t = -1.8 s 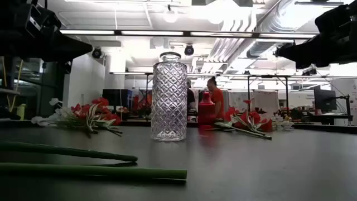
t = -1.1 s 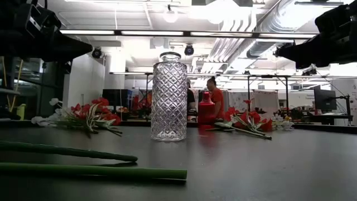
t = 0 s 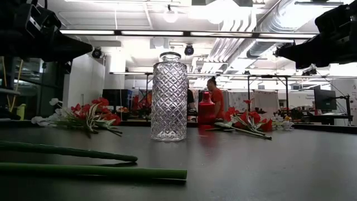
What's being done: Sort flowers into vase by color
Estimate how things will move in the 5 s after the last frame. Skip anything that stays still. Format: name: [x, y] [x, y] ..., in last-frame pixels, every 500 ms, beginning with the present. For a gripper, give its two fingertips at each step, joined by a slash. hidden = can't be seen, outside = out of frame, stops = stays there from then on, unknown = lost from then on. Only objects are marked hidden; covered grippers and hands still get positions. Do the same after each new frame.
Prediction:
right gripper: [277, 54]/[278, 51] [277, 54]/[278, 51] [278, 41]/[280, 41] [281, 23]/[283, 25] outside outside outside outside outside outside outside

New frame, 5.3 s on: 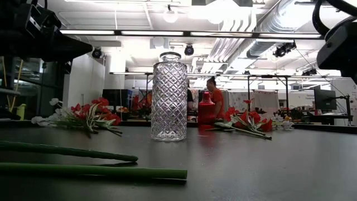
small white flower bunch: hidden hidden [350, 157] [341, 153] [336, 150] [336, 150] [336, 150] [336, 150] [336, 150] [332, 149] [326, 148]

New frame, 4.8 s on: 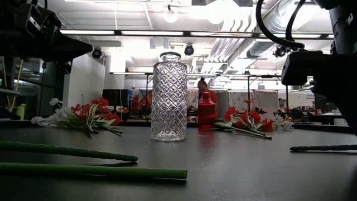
small white flower bunch: [326, 148] [326, 148] [326, 148] [326, 148] [326, 148] [326, 148] [326, 148] [324, 148] [324, 147] [326, 148] [333, 151]

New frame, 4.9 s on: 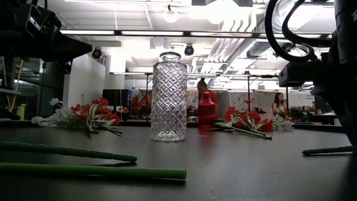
small white flower bunch: [332, 150] [338, 152] [344, 154] [312, 127] hidden [154, 10] [178, 9] [177, 20] [177, 20] [173, 21] [169, 24]
right gripper: [356, 153]/[355, 149] [356, 154]/[355, 149] [356, 154]/[354, 150] [356, 142]/[354, 140] outside outside outside [176, 1]/[176, 4] [176, 1]/[176, 4] [172, 2]/[173, 5] [167, 6]/[167, 11]

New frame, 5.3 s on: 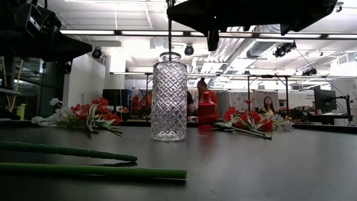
red flower bunch: [247, 121] [247, 121] [247, 121] [247, 121] [247, 121] [247, 121] [247, 121] [247, 121] [245, 120] [239, 118] [252, 127]
leafy white flower bunch: [268, 124] [268, 124] [268, 124] [268, 124] [268, 124] [268, 124] [268, 124] [268, 124] [254, 119] [220, 106] [208, 110]
dark long-stemmed flower: [234, 126] [234, 126] [234, 126] [234, 126] [234, 126] [234, 126] [234, 126] [234, 126] [232, 116] [228, 90] [299, 128]
right gripper: [167, 11]/[167, 16] [184, 14]/[185, 32] [220, 12]/[220, 34] [258, 74]/[277, 84] [210, 95]/[228, 103] [201, 109]/[220, 116] [202, 119]/[219, 126] [211, 125]/[221, 129] [219, 113]/[222, 114] [225, 75]/[227, 77] [260, 19]/[263, 21]

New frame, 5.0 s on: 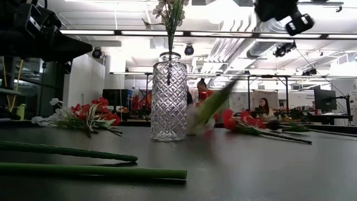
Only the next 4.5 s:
small white flower bunch: [170, 27] [170, 27] [170, 27] [170, 27] [170, 27] [170, 27] [170, 26] [166, 36] stops
leafy white flower bunch: [208, 110] [226, 127] stops
dark long-stemmed flower: [299, 128] [311, 129] [306, 129] stops
right gripper: [260, 19]/[263, 21] [294, 28]/[297, 30] [281, 41]/[284, 42] [229, 113]/[234, 115] [214, 58]/[217, 59] [176, 54]/[178, 56] [161, 21]/[163, 23] [166, 6]/[167, 9] [236, 45]/[238, 47] [250, 68]/[254, 70]

